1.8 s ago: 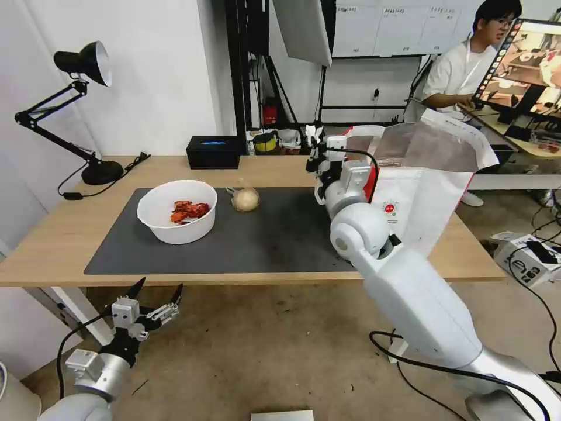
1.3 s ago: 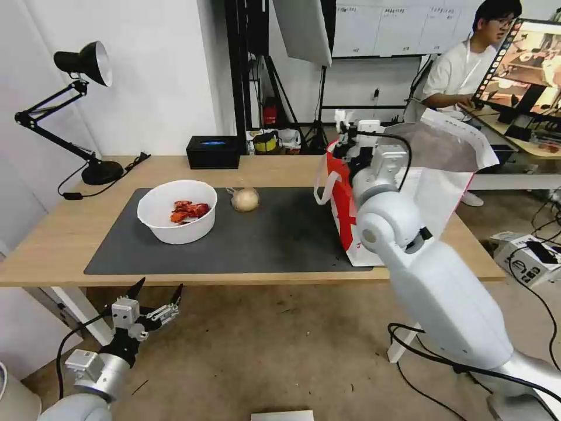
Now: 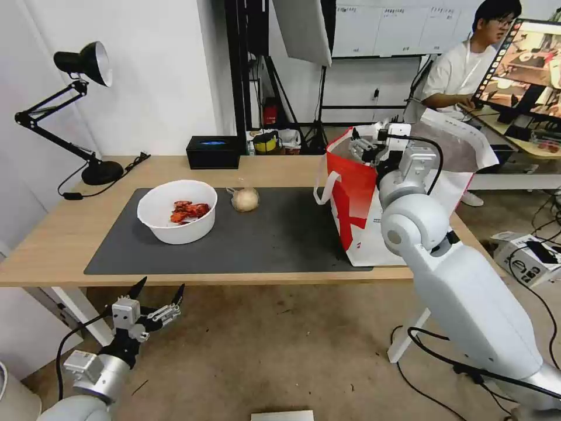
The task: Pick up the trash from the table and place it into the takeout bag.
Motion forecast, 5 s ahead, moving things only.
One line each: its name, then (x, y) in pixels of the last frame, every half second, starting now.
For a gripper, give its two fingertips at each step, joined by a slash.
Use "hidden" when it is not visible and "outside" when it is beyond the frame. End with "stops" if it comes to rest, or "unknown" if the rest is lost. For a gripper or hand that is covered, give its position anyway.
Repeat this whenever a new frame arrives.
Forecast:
robot's right gripper: (396, 132)/(355, 131) (404, 129)/(359, 129) (401, 130)/(357, 130) (367, 126)/(324, 128) (318, 166)/(279, 176) (332, 214)/(293, 227) (358, 253)/(319, 260) (360, 282)/(321, 287) (361, 283)/(321, 288) (357, 282)/(317, 287) (342, 262)/(303, 268)

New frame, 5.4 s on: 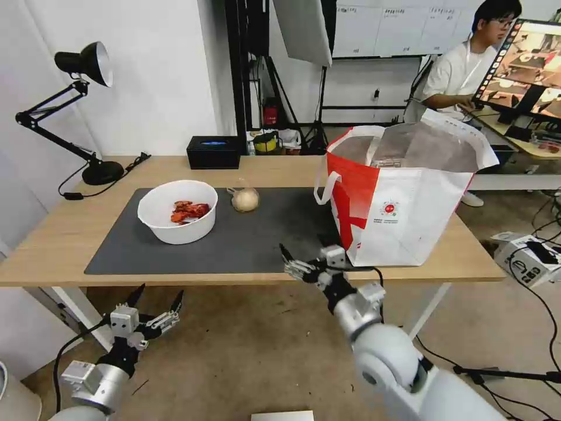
robot's left gripper: (143, 287)/(183, 292) (138, 287)/(179, 292) (137, 288)/(177, 293) (134, 288)/(174, 293) stops
robot's right gripper: (317, 234)/(280, 244) (300, 202)/(264, 213) (298, 189)/(263, 198) (288, 179)/(254, 186) (274, 177)/(241, 182) (266, 188)/(236, 193) (263, 189)/(234, 196) (263, 191)/(235, 198) (256, 197)/(235, 203) (249, 202)/(242, 204) (254, 191)/(252, 192)

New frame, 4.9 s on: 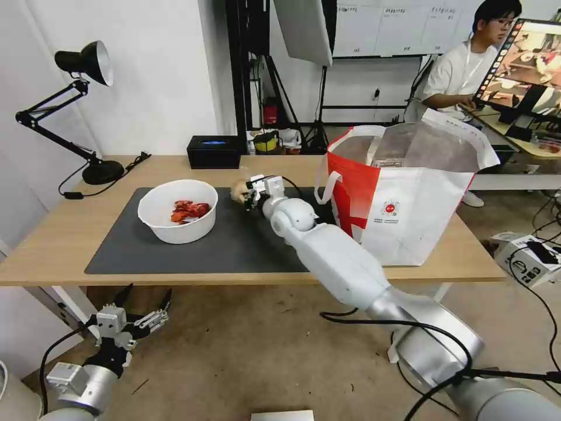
plastic-wrapped round bun: (244, 191) (257, 191) (270, 180) (315, 141) (370, 115) (400, 122) (411, 124) hidden hidden hidden hidden
robot's left gripper: (131, 287)/(172, 291) (131, 286)/(172, 291) (129, 287)/(171, 292) (131, 288)/(173, 293) (138, 289)/(179, 294) (143, 289)/(185, 294) stops
robot's right gripper: (248, 193)/(246, 193) (261, 194)/(260, 194) (272, 184)/(270, 184) (324, 140)/(323, 140) (380, 119)/(379, 119) (408, 126)/(406, 126) (428, 130)/(402, 132) (436, 135)/(391, 138) (420, 142)/(375, 144) (390, 189)/(346, 196) (384, 242)/(342, 249)

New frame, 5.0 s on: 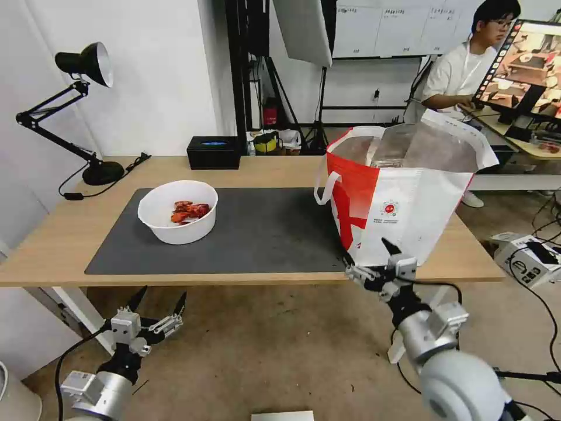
robot's left gripper: (145, 289)/(186, 294) (144, 288)/(185, 294) (142, 285)/(183, 290) (128, 269)/(169, 274) (106, 217)/(149, 222) (106, 196)/(147, 200) (108, 200)/(143, 192) (118, 204)/(151, 194) (127, 215)/(161, 206) (126, 217)/(161, 210) (134, 218)/(155, 214)
robot's right gripper: (384, 242)/(342, 249) (385, 267)/(345, 271) (383, 272)/(344, 276) stops

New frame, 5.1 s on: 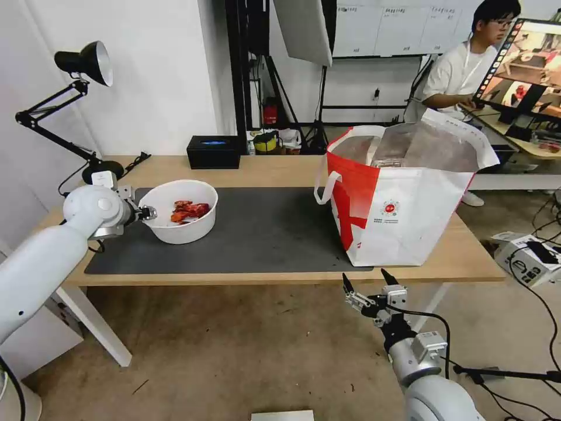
white bowl with crayfish shells: (178, 211) (180, 211) (196, 207) (218, 187) (240, 167) (264, 141) (290, 108) (342, 96) (367, 104) (373, 112) (378, 119)
robot's left gripper: (136, 218)/(153, 214) (151, 218)/(151, 218) (166, 200)/(166, 200) (193, 181)/(193, 181) (210, 160)/(211, 160) (230, 131)/(230, 131) (252, 102)/(252, 102) (298, 92)/(298, 92) (325, 102)/(325, 102) (331, 107)/(332, 107) (336, 108)/(336, 108)

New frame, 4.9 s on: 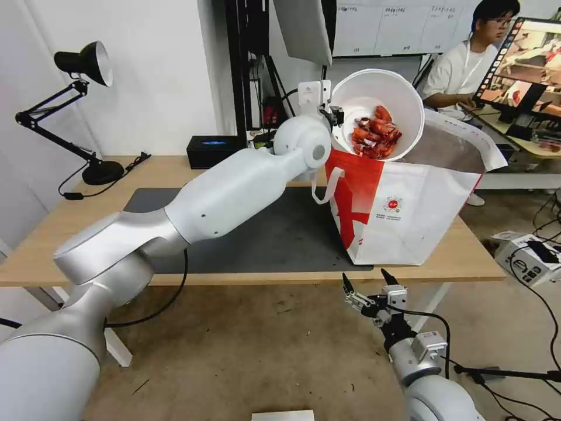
white bowl with crayfish shells: (376, 117) (384, 128) (383, 151) (380, 178) (379, 195) stops
robot's left gripper: (333, 107)/(333, 107) (342, 116)/(342, 116) (344, 126)/(350, 126) (335, 137)/(363, 137) (266, 143)/(302, 141) (203, 168)/(238, 164) (149, 197)/(187, 195) (136, 224)/(174, 221) (130, 245)/(169, 246) (133, 261)/(172, 261) (128, 268)/(167, 266)

